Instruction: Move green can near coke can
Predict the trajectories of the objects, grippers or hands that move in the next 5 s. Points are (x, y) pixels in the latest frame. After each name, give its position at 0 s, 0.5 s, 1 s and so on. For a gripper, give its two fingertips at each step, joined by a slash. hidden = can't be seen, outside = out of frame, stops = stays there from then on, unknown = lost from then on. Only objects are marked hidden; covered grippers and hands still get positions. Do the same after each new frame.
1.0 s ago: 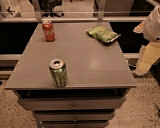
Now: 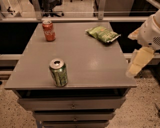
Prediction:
green soda can: (59, 72) (59, 72) (59, 72) (59, 72) (59, 72) (59, 72) (58, 72) (59, 70) (60, 64) (64, 57) (64, 57)
robot gripper with yellow fingers: (129, 75)/(129, 37) (106, 76)/(111, 43) (86, 77)/(95, 47) (83, 78)/(92, 47) (78, 80)/(86, 48) (68, 82)/(77, 52) (57, 83)/(67, 55) (51, 81)/(60, 56) (51, 70)/(60, 55) (56, 62)/(64, 47) (56, 61)/(64, 47)

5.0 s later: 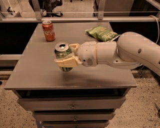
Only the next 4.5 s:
green soda can: (64, 57) (65, 47) (66, 40) (66, 34) (66, 31) (63, 31) (60, 31) (59, 31) (58, 32) (58, 32)
robot gripper with yellow fingers: (56, 61)/(64, 47) (57, 51)/(65, 39) (59, 43)/(65, 33) (60, 36)/(66, 27) (60, 33)/(66, 25) (57, 31)/(63, 25) (54, 31)/(60, 25) (52, 32)/(59, 26) (50, 35)/(59, 26) (53, 38)/(66, 22)

